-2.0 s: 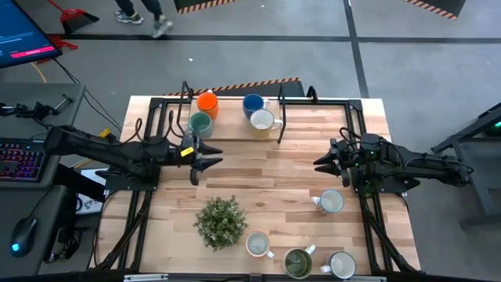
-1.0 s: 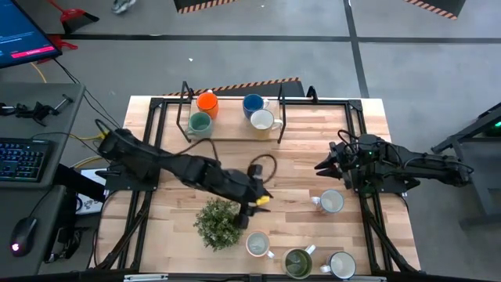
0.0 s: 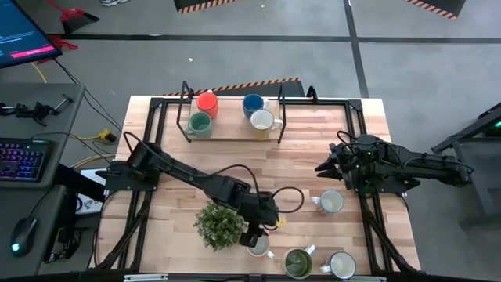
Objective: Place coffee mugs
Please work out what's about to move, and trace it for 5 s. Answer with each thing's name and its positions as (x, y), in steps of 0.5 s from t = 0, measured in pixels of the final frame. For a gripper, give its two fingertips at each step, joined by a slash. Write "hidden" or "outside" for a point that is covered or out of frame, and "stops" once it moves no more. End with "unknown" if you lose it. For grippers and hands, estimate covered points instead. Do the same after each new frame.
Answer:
pink mug with white interior: (258, 244) (258, 244) (258, 244) (258, 244) (259, 244) (263, 244) (266, 236) (268, 217) (270, 197) (264, 187) (261, 184)
robot's left gripper: (271, 225)/(268, 235) (269, 229)/(265, 239) (269, 232)/(265, 241) (271, 233)/(267, 242) (271, 235)/(269, 241) (271, 235)/(271, 235) (274, 229)/(274, 230) (281, 210)/(281, 210) (273, 186)/(273, 186) (262, 172)/(262, 172) (262, 173)/(262, 173)

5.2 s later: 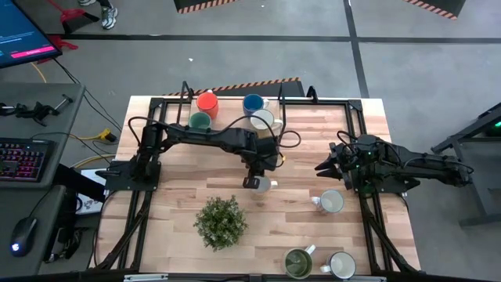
robot's left gripper: (262, 174)/(262, 174) (262, 177)/(261, 178) (259, 171)/(259, 176) (214, 175)/(213, 180) (196, 182)/(196, 186) (196, 173)/(197, 177) stops
robot's right gripper: (316, 174)/(315, 170) (316, 174)/(315, 170) (316, 175)/(315, 171) (315, 172)/(314, 168) (310, 161)/(309, 157) (296, 152)/(296, 147) (285, 168)/(285, 164) (279, 181)/(278, 173) (276, 189)/(274, 178) (272, 190)/(271, 179) (271, 194)/(270, 183)

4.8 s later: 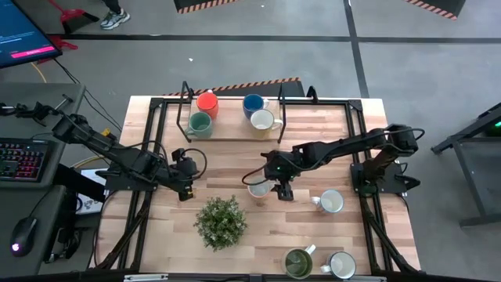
pink mug with white interior: (260, 188) (260, 188) (260, 188) (256, 164) (252, 140) (247, 116) (239, 118) (230, 119) (225, 121) stops
robot's left gripper: (199, 173)/(200, 177) (199, 173)/(200, 177) (200, 173)/(200, 177) (199, 173)/(200, 177) (191, 165)/(193, 169) (190, 171)/(191, 175) stops
robot's right gripper: (271, 191)/(270, 180) (270, 193)/(269, 182) (270, 190)/(270, 183) (269, 183)/(269, 182) (267, 166)/(267, 165) (258, 123)/(258, 122) (243, 112)/(243, 111) (239, 119)/(239, 117) (237, 122)/(237, 121) stops

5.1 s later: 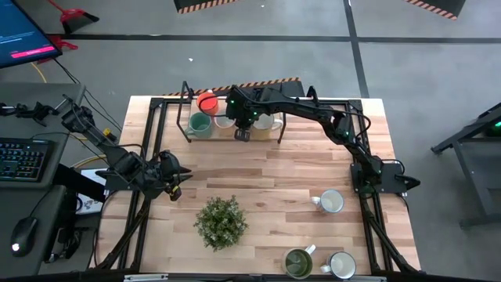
robot's right gripper: (237, 125)/(237, 124) (236, 127)/(236, 126) (235, 127)/(236, 125) (235, 127)/(236, 124) (235, 128)/(236, 124) (235, 130)/(236, 125) (257, 148)/(257, 142) (283, 169)/(282, 164) (308, 182)/(309, 177) (329, 194)/(331, 189) (328, 192)/(331, 188)

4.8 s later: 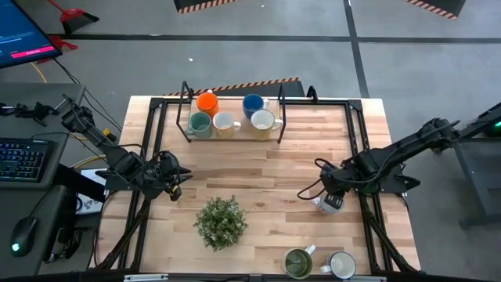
pale lavender mug: (330, 202) (330, 202) (330, 201) (323, 196) (306, 183) (289, 168) (271, 153) (267, 156) (266, 164) (266, 169) (266, 171)
robot's right gripper: (329, 194)/(332, 189) (331, 190)/(334, 185) (331, 194)/(334, 189) (323, 194)/(324, 194) (313, 176)/(313, 175) (293, 151)/(293, 151) (272, 148)/(272, 148) (271, 150)/(271, 150) (269, 164)/(269, 164) stops

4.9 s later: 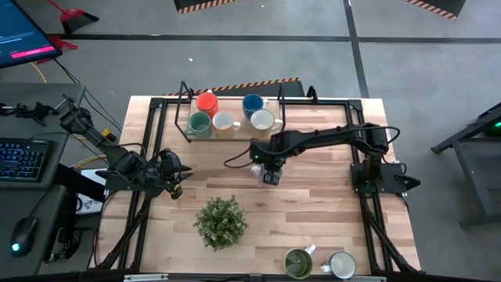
robot's right gripper: (269, 166)/(269, 166) (269, 167)/(269, 167) (269, 167)/(269, 167) (268, 167)/(268, 167) (268, 169)/(268, 169) (268, 169)/(268, 167) (267, 169)/(268, 165) (270, 167)/(270, 163) (295, 189)/(295, 185) (294, 224)/(295, 220) (296, 245)/(297, 239)

